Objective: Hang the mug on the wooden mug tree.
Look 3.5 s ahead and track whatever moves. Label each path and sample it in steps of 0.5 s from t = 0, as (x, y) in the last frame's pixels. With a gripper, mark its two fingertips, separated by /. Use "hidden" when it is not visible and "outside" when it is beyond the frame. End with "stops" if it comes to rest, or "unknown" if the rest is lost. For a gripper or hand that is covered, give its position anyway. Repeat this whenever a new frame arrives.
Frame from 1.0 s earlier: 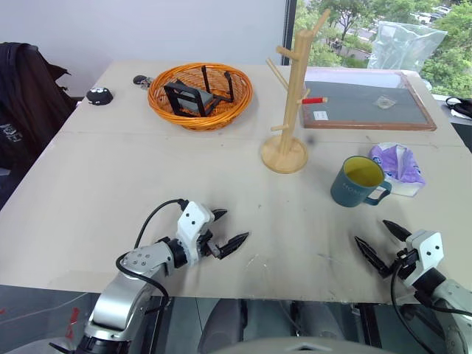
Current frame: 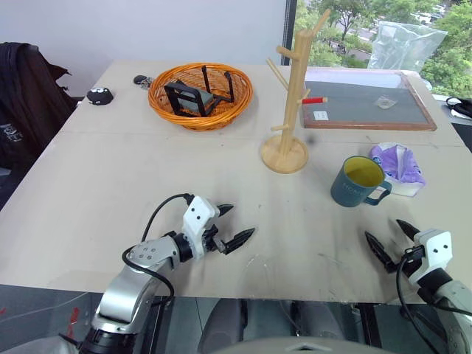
teal mug with yellow interior: (358, 181) (359, 181) (359, 181) (359, 186) (339, 138) (329, 130) (323, 128) (314, 122)
left gripper: (235, 206)/(255, 228) (254, 193)/(273, 221) (268, 185)/(285, 218) (269, 184)/(286, 218) (260, 152)/(285, 178) (243, 117)/(279, 142) (245, 118)/(282, 142) (248, 119)/(283, 142)
right gripper: (364, 231)/(396, 219) (367, 208)/(393, 201) (365, 193)/(382, 189) (371, 190)/(377, 187) (348, 122)/(350, 118) (332, 108)/(333, 103) (324, 108)/(326, 98) (316, 111)/(321, 80)

